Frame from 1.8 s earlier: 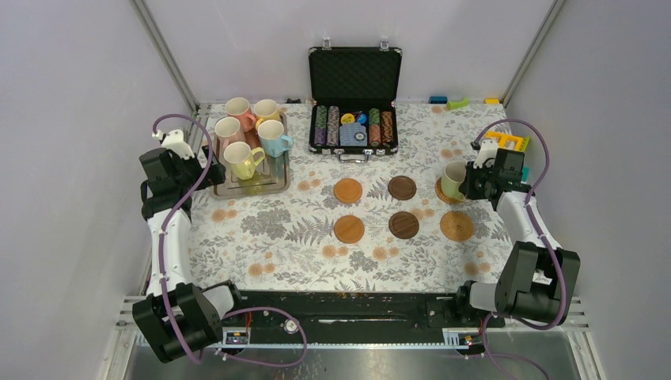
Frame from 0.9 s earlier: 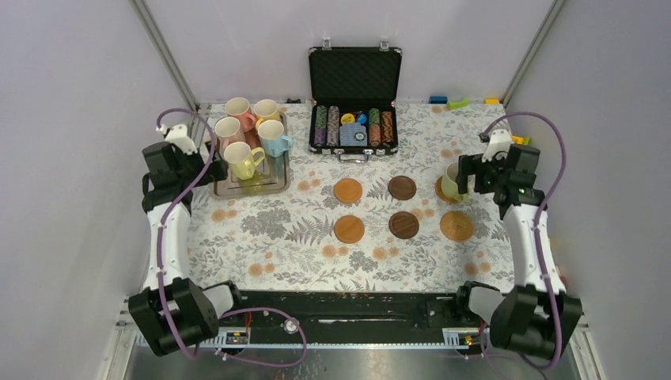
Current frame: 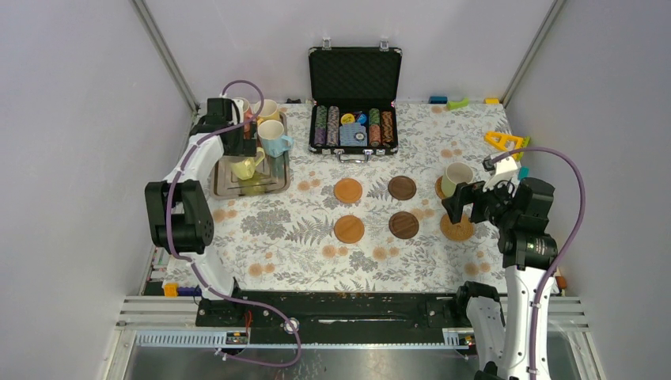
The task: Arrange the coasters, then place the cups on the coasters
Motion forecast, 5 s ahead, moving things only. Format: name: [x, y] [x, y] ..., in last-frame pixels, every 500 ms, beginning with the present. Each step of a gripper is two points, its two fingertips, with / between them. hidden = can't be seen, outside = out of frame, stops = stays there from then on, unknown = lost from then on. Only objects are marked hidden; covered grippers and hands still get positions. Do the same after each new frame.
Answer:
pale yellow-green mug: [243, 161] [243, 161] [243, 161] [242, 161] [240, 162] [238, 164] [237, 170] [266, 175] [307, 179] [338, 181] [343, 181]
robot's left gripper: [222, 152]/[251, 153] [222, 127]/[252, 130] [244, 127]/[270, 139] [253, 135]/[268, 152] [248, 144]/[258, 157] [253, 155]/[254, 157] [250, 157]/[252, 160] [280, 163]/[282, 166] [335, 171]/[336, 175] [357, 179]/[357, 183] [360, 180]/[359, 184]

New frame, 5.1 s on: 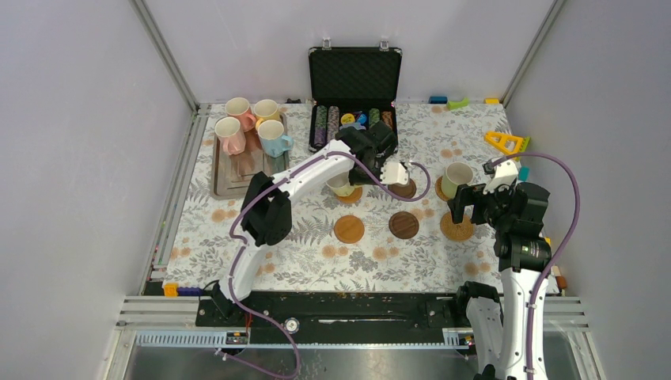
robot's left gripper: [360, 180]/[360, 184] [361, 179]/[360, 183] [362, 181]/[361, 185] [362, 179]/[361, 185] [363, 175]/[361, 188] [367, 160]/[365, 190] [307, 83]/[329, 109] [207, 107]/[237, 107] [206, 126]/[232, 120] [214, 145]/[237, 138] [211, 136]/[236, 127]

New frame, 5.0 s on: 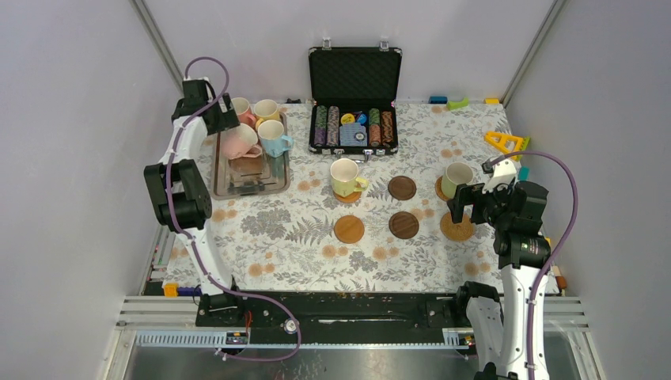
robot's left gripper: [210, 132]/[235, 124] [217, 139]/[242, 132] [229, 138]/[254, 136] [261, 136]/[287, 134] [273, 138]/[299, 132] [275, 148]/[298, 139] [277, 151]/[297, 143] [276, 151]/[290, 145] [277, 157]/[280, 156] [265, 149]/[269, 149] [335, 137]/[338, 139]

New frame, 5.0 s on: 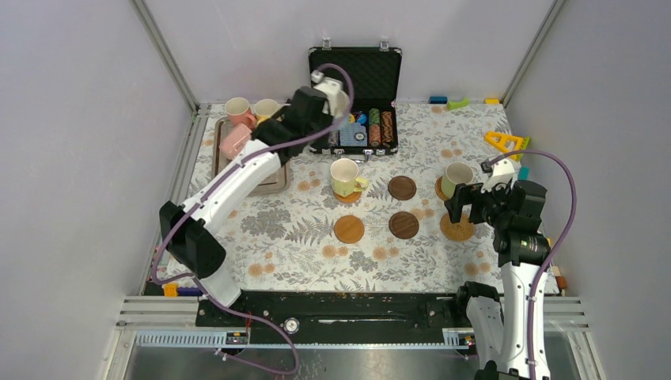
robot's left gripper: [325, 133]/[329, 135] [382, 174]/[385, 176] [389, 192]/[392, 195] [392, 192]/[394, 194] [391, 189]/[394, 191] [392, 188]/[394, 190] [391, 189]/[394, 191] [387, 182]/[400, 193] [381, 159]/[406, 178] [320, 114]/[350, 136] [260, 131]/[278, 154]
robot's right gripper: [446, 201]/[476, 195] [470, 190]/[505, 190] stops

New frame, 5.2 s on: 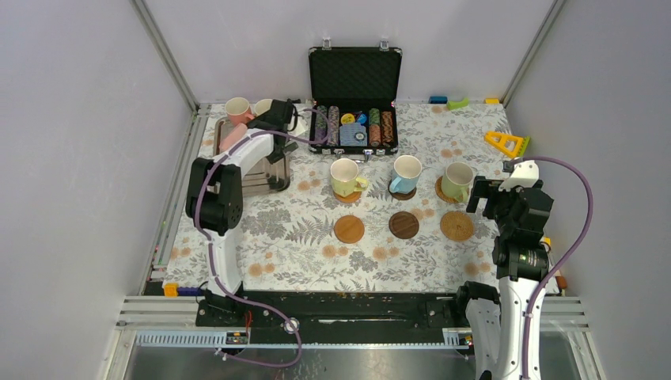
light pink mug: [238, 142] [237, 140] [236, 140] [237, 141] [240, 150] [250, 165] [282, 200] [318, 234] [336, 242] [342, 240] [344, 240]
robot's left gripper: [252, 131]/[267, 155] [252, 140]/[260, 159] [249, 148]/[253, 157] [249, 152]/[249, 152] [251, 161]/[251, 162] [263, 170]/[264, 171] [293, 207]/[293, 208] [316, 249]/[316, 250] [334, 257]/[333, 258] [341, 251]/[341, 252] [342, 247]/[342, 248]
robot's right gripper: [472, 189]/[508, 191] [472, 189]/[508, 191] [471, 189]/[507, 191] [471, 190]/[507, 191] [469, 190]/[504, 191] [431, 194]/[455, 182] [395, 204]/[405, 172] [383, 231]/[379, 195] [371, 240]/[362, 209] [365, 248]/[356, 222] [359, 243]/[359, 243]

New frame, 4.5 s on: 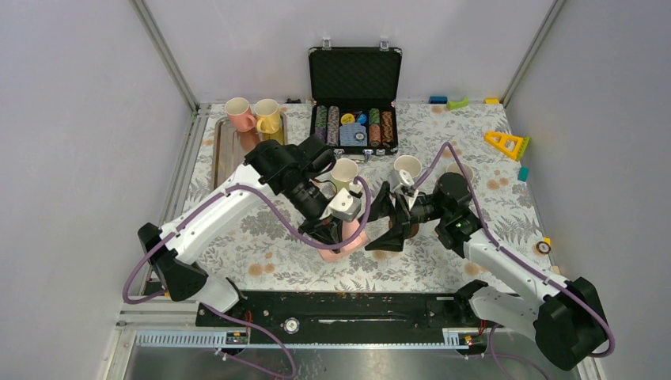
light pink mug: [343, 240] [345, 240] [355, 229] [393, 221] [433, 226] [438, 240] [430, 253] [432, 254] hidden hidden hidden
robot's left gripper: [341, 251]/[341, 251] [342, 247]/[342, 248] [352, 219]/[339, 253] [338, 190]/[345, 224] [316, 182]/[328, 214] [311, 179]/[325, 211] stops
robot's right gripper: [365, 247]/[356, 223] [360, 243]/[359, 243] [361, 237]/[360, 237] [401, 230]/[401, 230] [452, 232]/[452, 232] [432, 255]/[432, 254] [437, 260]/[435, 255] [441, 260]/[433, 228] [412, 255]/[407, 221] [423, 258]/[414, 226] [429, 249]/[425, 215]

